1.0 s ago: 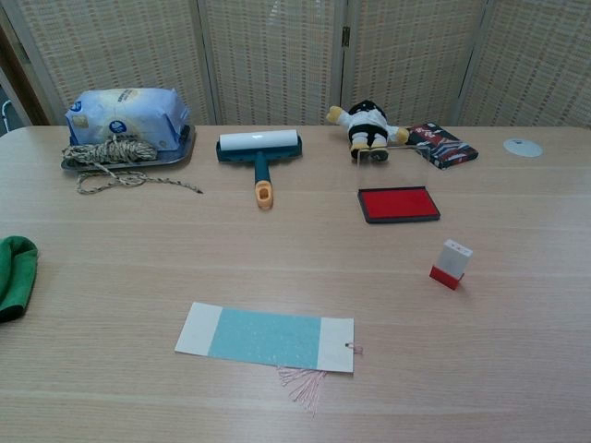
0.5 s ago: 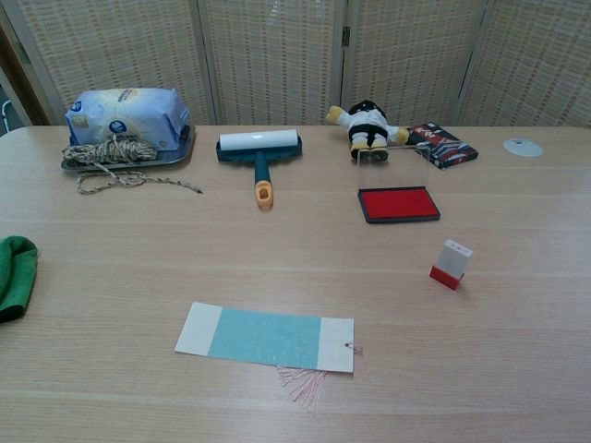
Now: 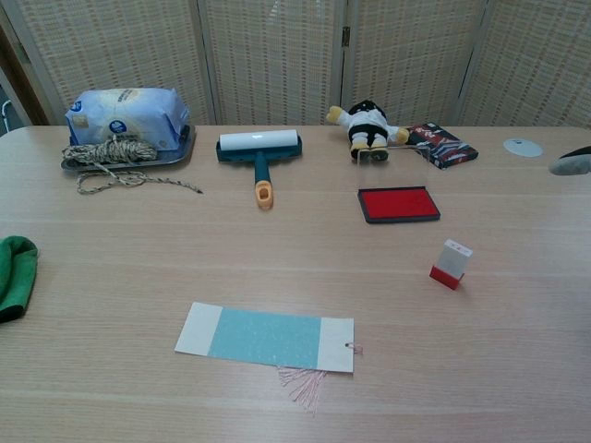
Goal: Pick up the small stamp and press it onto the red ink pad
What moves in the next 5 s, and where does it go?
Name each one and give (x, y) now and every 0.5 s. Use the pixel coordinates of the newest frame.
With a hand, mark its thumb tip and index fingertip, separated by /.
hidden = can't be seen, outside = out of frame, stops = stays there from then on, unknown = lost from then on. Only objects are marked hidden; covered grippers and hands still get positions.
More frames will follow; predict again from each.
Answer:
small white and red stamp: (451, 264) (451, 264) (451, 264) (451, 264) (451, 264) (451, 264) (451, 264) (451, 264) (455, 267) (455, 256) (457, 231)
right robot hand: (589, 242)/(551, 169) (545, 255)/(473, 192) (497, 265)/(431, 218) (492, 268)/(428, 223) (497, 270)/(435, 228) (483, 269)/(429, 234) (475, 266)/(424, 234) (473, 263)/(429, 239) (472, 264)/(442, 249) (470, 253)/(445, 238) (472, 229)/(448, 212)

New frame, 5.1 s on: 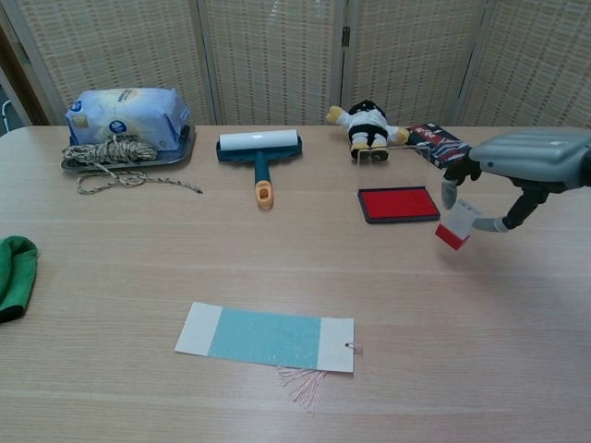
small white and red stamp: (457, 225) (450, 205) (429, 193) (412, 186) (406, 188) (410, 191) (406, 185) (431, 206) (460, 246) (457, 258) (460, 263)
right robot hand: (473, 223)/(449, 207) (462, 204)/(443, 188) (438, 190)/(422, 176) (420, 184)/(405, 170) (416, 186)/(399, 173) (418, 192)/(402, 178) (414, 186)/(398, 172) (442, 210)/(422, 192) (471, 251)/(452, 232) (467, 263)/(449, 244) (470, 267)/(451, 248)

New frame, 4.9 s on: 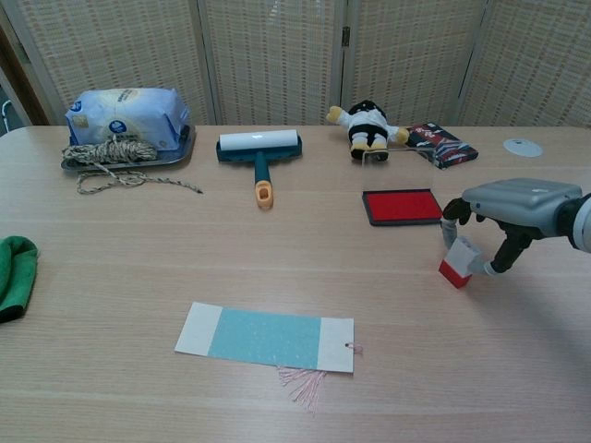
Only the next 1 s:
right robot hand: (470, 266)/(452, 247) (470, 272)/(451, 253) (484, 275)/(424, 201)

